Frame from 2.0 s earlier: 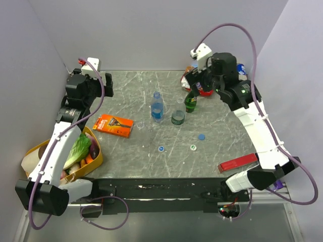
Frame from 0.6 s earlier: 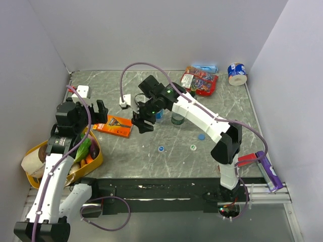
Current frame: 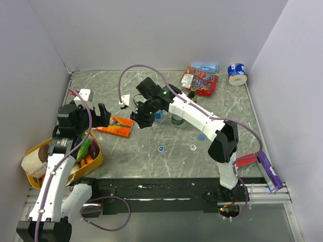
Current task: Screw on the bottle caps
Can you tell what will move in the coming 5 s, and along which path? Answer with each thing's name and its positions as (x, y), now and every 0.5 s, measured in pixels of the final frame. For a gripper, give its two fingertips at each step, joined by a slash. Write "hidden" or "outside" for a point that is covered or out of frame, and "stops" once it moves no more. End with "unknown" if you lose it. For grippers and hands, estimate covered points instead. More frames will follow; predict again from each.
clear unlabeled plastic bottle: (141, 137) (143, 128) (138, 119) (134, 121) (133, 121) (128, 117) (113, 107) (105, 105) stops
robot's left gripper: (92, 112)/(110, 113) (115, 121)/(127, 132) (129, 121)/(137, 135) (136, 120)/(143, 134) (141, 124)/(145, 134) (135, 121)/(141, 131) (114, 112)/(124, 117) (110, 112)/(119, 117) stops
robot's right gripper: (141, 127)/(141, 123) (146, 121)/(146, 116) (144, 109)/(145, 103) (143, 113)/(143, 108) (143, 113)/(143, 108) (169, 115)/(169, 101) (172, 144)/(163, 136) (167, 151)/(159, 146) (166, 149)/(159, 145) (165, 151)/(158, 148) (164, 151)/(159, 148)

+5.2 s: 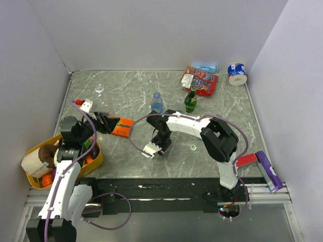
clear unlabeled plastic bottle: (104, 105) (122, 114) (142, 130) (141, 134) (141, 134) (141, 134) (141, 134) (141, 134) (141, 131) (141, 127) (143, 128)
robot's left gripper: (110, 114)/(119, 118) (126, 117)/(132, 126) (148, 131)/(149, 143) (149, 132)/(150, 143) (148, 131)/(150, 143) (149, 132)/(150, 143) (149, 131)/(151, 142) (148, 133)/(151, 144) (143, 126)/(148, 135) stops
robot's right gripper: (162, 151)/(158, 148) (158, 122)/(155, 117) (170, 124)/(167, 119) (166, 126)/(163, 121) (170, 121)/(167, 115) (165, 130)/(161, 124) (163, 129)/(159, 124) (161, 130)/(157, 125) (152, 118)/(150, 112) (151, 116)/(149, 110) (155, 122)/(151, 110)

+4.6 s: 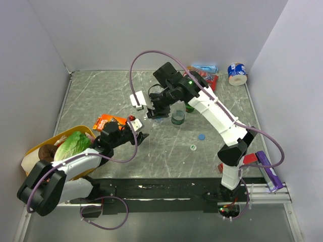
clear unlabeled plastic bottle: (142, 127) (144, 128) (146, 129) (148, 131) (147, 133) (147, 133) (147, 130) (146, 121) (145, 120) (147, 127) (148, 133)
blue and white bottle cap: hidden hidden (160, 118) (163, 123) (163, 127) hidden hidden (151, 103) (153, 105) (158, 116) (161, 126)
robot's left gripper: (143, 125)/(149, 134) (145, 126)/(151, 135) (151, 128)/(154, 139) (152, 131)/(153, 142) (153, 132)/(154, 143) (153, 132)/(154, 143) (153, 129)/(154, 140) (141, 118)/(149, 125) (141, 117)/(149, 123) (150, 132)/(153, 142) (154, 133)/(155, 144)
robot's right gripper: (152, 119)/(149, 111) (158, 122)/(154, 110) (177, 126)/(172, 113) (171, 132)/(163, 121) (169, 130)/(162, 122) (170, 130)/(164, 124) (167, 126)/(163, 121) (153, 106)/(153, 101) (151, 111)/(154, 99) (178, 125)/(174, 110) (172, 131)/(163, 121)

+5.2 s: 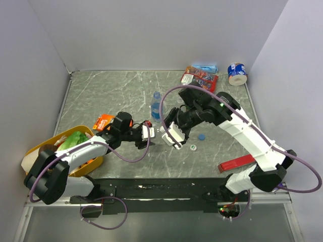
clear unlabeled plastic bottle: (148, 135) (148, 135) (147, 127) (145, 117) (146, 126) (146, 131) (146, 131) (145, 118) (147, 116) (148, 127) (148, 132)
blue and white bottle cap: (163, 130) hidden hidden hidden (160, 116) (161, 125) (161, 124) (155, 104) hidden (161, 126) hidden
robot's left gripper: (154, 133)/(155, 144) (154, 133)/(155, 144) (151, 126)/(155, 136) (139, 116)/(148, 122) (144, 121)/(149, 130) (150, 129)/(151, 140) (152, 129)/(152, 140) (145, 116)/(151, 125) (143, 113)/(151, 121) (151, 127)/(154, 137) (153, 129)/(154, 140)
robot's right gripper: (170, 132)/(163, 123) (168, 132)/(164, 127) (162, 120)/(160, 115) (152, 107)/(156, 101) (176, 122)/(176, 108) (169, 130)/(161, 119) (166, 130)/(162, 124) (157, 106)/(157, 101) (156, 104)/(159, 96) (173, 128)/(169, 114) (168, 131)/(163, 123)

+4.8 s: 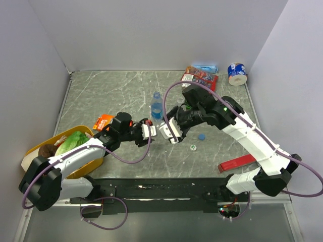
clear unlabeled plastic bottle: (148, 132) (148, 132) (147, 123) (147, 116) (147, 125) (147, 133) (147, 123) (148, 118) (159, 125) (202, 125) (226, 117)
blue and white bottle cap: hidden hidden (154, 103) (155, 101) (160, 116) hidden (156, 104) hidden hidden hidden hidden
robot's left gripper: (152, 129)/(154, 140) (153, 130)/(154, 141) (143, 117)/(150, 125) (137, 112)/(145, 119) (148, 122)/(152, 133) (151, 128)/(153, 139) (148, 122)/(152, 132) (143, 114)/(151, 122) (146, 121)/(155, 137) (146, 130)/(152, 145) (143, 123)/(152, 136)
robot's right gripper: (168, 130)/(162, 120) (167, 130)/(163, 124) (156, 107)/(156, 102) (150, 104)/(156, 97) (170, 130)/(166, 113) (165, 131)/(160, 121) (162, 121)/(160, 115) (153, 102)/(155, 98) (168, 117)/(170, 112) (215, 115)/(218, 110) (232, 107)/(237, 104)

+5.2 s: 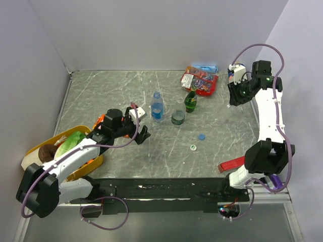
clear bottle with green label: (178, 113) (178, 113) (178, 113) (178, 113) (178, 113) (178, 113) (178, 113) (177, 115) (169, 123) (162, 123) (159, 123)
robot's left gripper: (140, 122)/(150, 134) (140, 121)/(150, 134) (140, 122)/(150, 134) (140, 121)/(150, 134) (139, 119)/(149, 132) (138, 117)/(148, 130) (138, 117)/(148, 129) (140, 117)/(149, 131) (155, 122)/(161, 137) (160, 125)/(164, 141) (162, 125)/(165, 142)
robot's right gripper: (231, 103)/(235, 101) (230, 103)/(235, 102) (228, 104)/(236, 101) (226, 105)/(237, 101) (204, 92)/(214, 83) (178, 98)/(185, 87) (177, 102)/(182, 94) (179, 103)/(181, 99) (174, 110)/(174, 105) (170, 110)/(171, 105) (167, 109)/(168, 105)

